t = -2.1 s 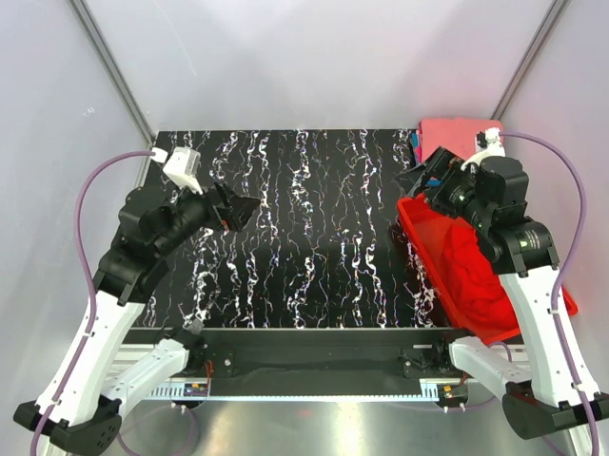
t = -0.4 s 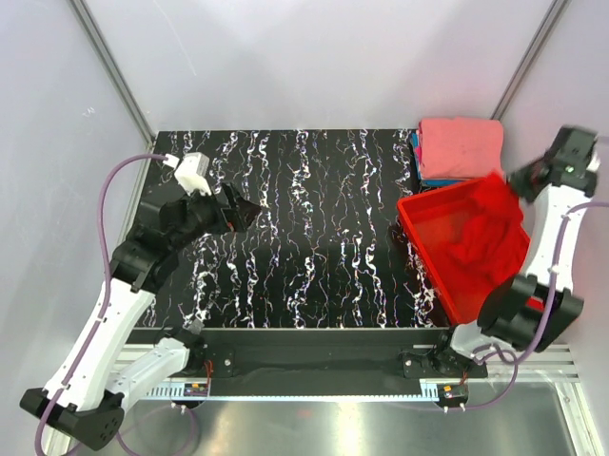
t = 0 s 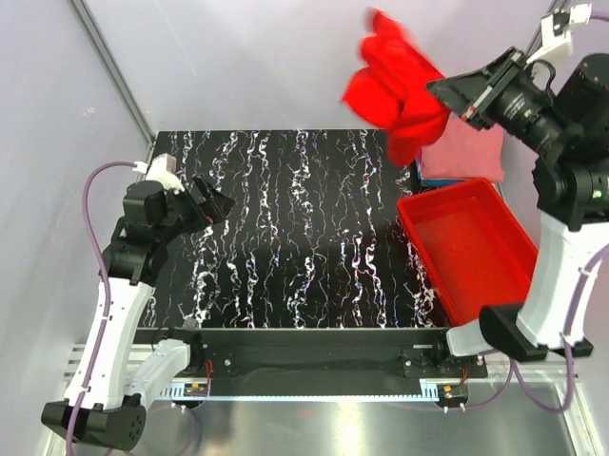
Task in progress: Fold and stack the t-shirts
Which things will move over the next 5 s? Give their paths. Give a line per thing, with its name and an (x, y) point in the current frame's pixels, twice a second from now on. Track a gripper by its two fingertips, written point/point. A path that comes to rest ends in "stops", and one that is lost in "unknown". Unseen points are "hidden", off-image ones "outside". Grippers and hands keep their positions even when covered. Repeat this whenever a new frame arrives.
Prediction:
red t-shirt: (398, 87) (290, 246) (290, 247) (292, 248) (296, 249) (301, 251) (303, 251) (303, 248) (276, 236) (270, 252) (261, 276)
robot's left gripper: (205, 212)/(233, 201) (180, 223)/(209, 206) (224, 260)/(246, 248) (233, 266)/(254, 252) (237, 264)/(257, 252) (245, 263)/(258, 255) (253, 254)/(253, 254) (230, 223)/(230, 223) (181, 195)/(181, 195) (172, 214)/(172, 214) (137, 218)/(137, 218)
robot's right gripper: (429, 84)/(429, 84) (321, 231)/(333, 234) (333, 248)/(350, 248) (320, 274)/(325, 273) (377, 263)/(377, 263) (319, 258)/(336, 253) (312, 270)/(312, 270) (358, 245)/(358, 245) (363, 231)/(363, 231) (332, 254)/(332, 254) (324, 259)/(324, 259)

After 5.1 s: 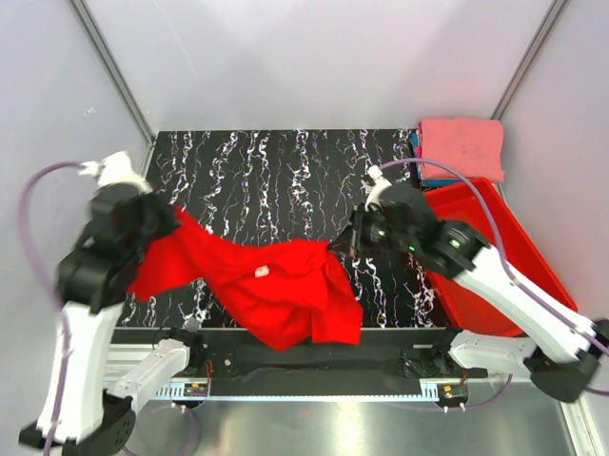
red t-shirt: (259, 282) (335, 248) (326, 245) (293, 245) (284, 245) (284, 245) (284, 245) (284, 245) (284, 245) (283, 244) (280, 239)
robot's left gripper: (175, 208)/(175, 208) (287, 198)/(287, 198) (271, 201)/(271, 201) (205, 196)/(205, 196) (227, 204)/(247, 205) (321, 286)/(332, 300) (339, 307)/(345, 316) (334, 298)/(341, 306) (330, 298)/(336, 304) (334, 300)/(334, 300) (292, 227)/(292, 227)
robot's right gripper: (330, 246)/(330, 246) (371, 239)/(380, 241) (342, 249)/(349, 248) (356, 246)/(368, 246) (365, 264)/(377, 267) (421, 208)/(432, 214) (428, 220)/(438, 226) (426, 223)/(436, 228) (426, 224)/(437, 229) (424, 225)/(435, 231) (391, 239)/(403, 243)

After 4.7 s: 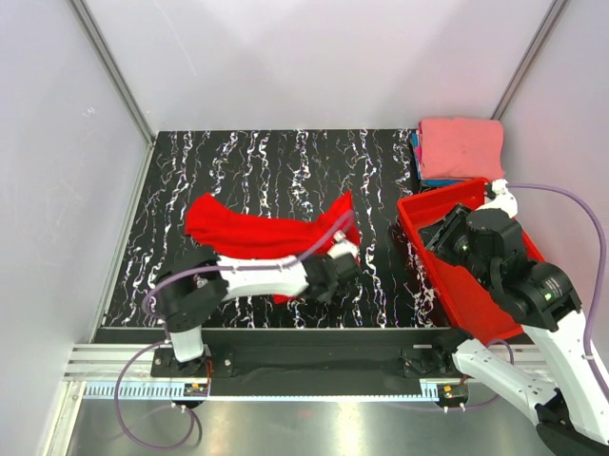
red t-shirt: (282, 243) (277, 236) (270, 231) (267, 229) (259, 234) (259, 235) (259, 235) (256, 207) (258, 181) (296, 214) (303, 221)
robot's left gripper: (319, 288)/(319, 288) (228, 162)/(228, 162) (205, 163)/(205, 163) (185, 156)/(185, 156) (156, 168)/(156, 168) (159, 171)/(159, 171) (161, 172)/(161, 172) (141, 127)/(141, 127) (117, 151)/(117, 151) (198, 259)/(198, 259) (196, 252)/(196, 252)
robot's right gripper: (418, 229)/(429, 234) (362, 245)/(375, 248) (330, 274)/(345, 275) (353, 187)/(370, 195) (334, 195)/(349, 201) (326, 194)/(340, 201) (327, 192)/(336, 197) (339, 164)/(339, 164) (390, 132)/(390, 132) (367, 260)/(377, 263) (374, 277)/(385, 286)

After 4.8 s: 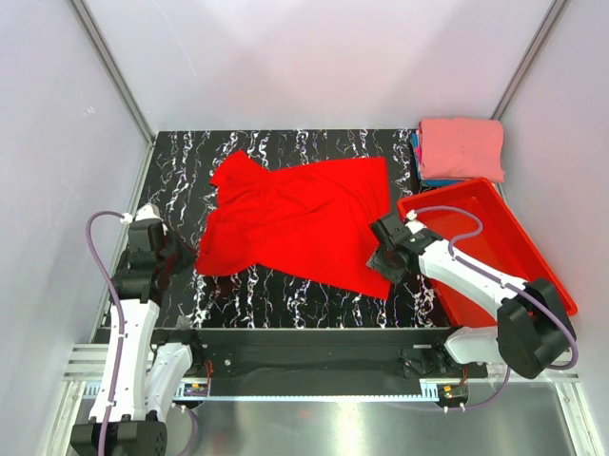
red t-shirt: (303, 221) (303, 221) (303, 221) (301, 219) (281, 200) (269, 246) (278, 276) (274, 207) (236, 196) (258, 273) (273, 250)
robot's left gripper: (196, 253)/(196, 253) (199, 249)/(199, 249) (201, 247)/(201, 247) (201, 246)/(201, 246) (146, 161)/(146, 161) (36, 210)/(36, 210) (42, 133)/(42, 133) (85, 50)/(85, 50) outside outside (103, 41)/(103, 41)
robot's right gripper: (371, 269)/(384, 277) (375, 289)/(384, 301) (378, 294)/(386, 306) (386, 291)/(386, 291) (405, 153)/(405, 153) (481, 174)/(481, 174) (455, 159)/(455, 159) (405, 85)/(405, 85) (461, 130)/(461, 130) (533, 162)/(533, 162) (408, 67)/(408, 67)

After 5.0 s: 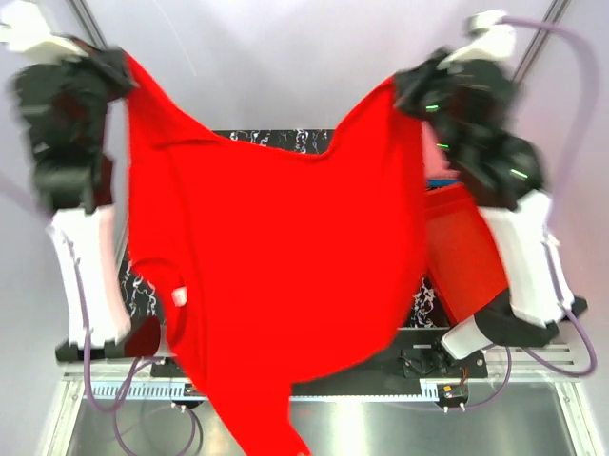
red t-shirt: (273, 245) (283, 240) (284, 239) (285, 238) (286, 239) (288, 244) stops
robot's left gripper: (117, 51)/(117, 51) (183, 129)/(183, 129) (194, 125)/(194, 125) (190, 152)/(190, 152) (188, 169)/(188, 169) (182, 194)/(182, 194) (195, 227)/(195, 227) (201, 233)/(201, 233) (190, 216)/(190, 216) (196, 240)/(196, 240) (201, 250)/(201, 250)
robot's right gripper: (397, 75)/(397, 75) (359, 139)/(359, 139) (355, 121)/(355, 121) (359, 124)/(359, 124) (362, 150)/(362, 150) (366, 152)/(366, 152) (368, 163)/(368, 163) (368, 156)/(368, 156) (371, 153)/(371, 153) (372, 172)/(372, 172) (372, 173)/(372, 173)

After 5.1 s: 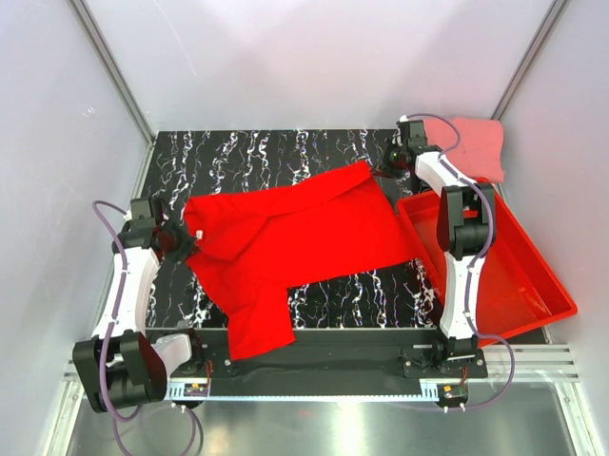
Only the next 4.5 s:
robot's left gripper: (200, 250)/(200, 250) (194, 246)/(194, 246) (206, 267)/(206, 267) (206, 266)/(207, 264) (204, 259)/(213, 248) (206, 218)/(215, 208) (197, 217)/(205, 207) (198, 224)/(203, 215) (182, 209)/(196, 199) (183, 215)/(197, 209)
robot's right gripper: (372, 172)/(372, 172) (375, 172)/(375, 172) (376, 187)/(376, 187) (378, 189)/(378, 189) (375, 176)/(380, 178) (362, 171)/(367, 173) (368, 170)/(372, 173) (373, 178)/(376, 181) (359, 152)/(368, 156) (367, 165)/(377, 167)

